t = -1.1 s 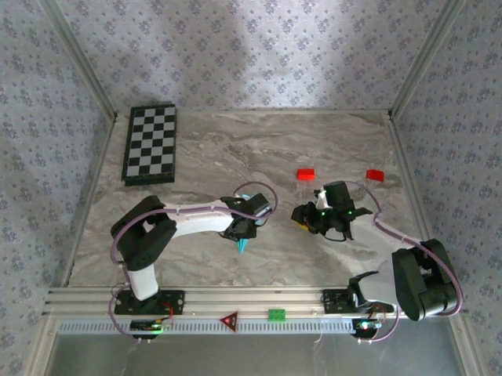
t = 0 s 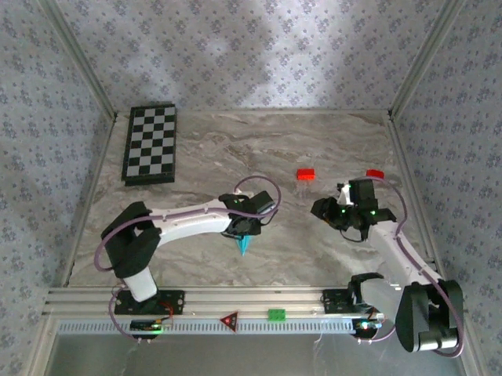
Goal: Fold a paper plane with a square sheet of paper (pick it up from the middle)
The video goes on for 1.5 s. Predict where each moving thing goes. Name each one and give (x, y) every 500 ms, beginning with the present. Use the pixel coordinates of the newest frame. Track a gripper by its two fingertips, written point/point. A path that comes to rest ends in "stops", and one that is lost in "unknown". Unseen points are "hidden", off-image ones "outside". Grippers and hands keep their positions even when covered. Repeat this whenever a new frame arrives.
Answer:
robot's left gripper: (239, 225)/(251, 225) (169, 201)/(198, 194) (127, 193)/(155, 186) (141, 180)/(169, 178)
robot's right gripper: (312, 210)/(319, 215) (347, 191)/(368, 197) (338, 180)/(358, 182) (336, 179)/(363, 181)

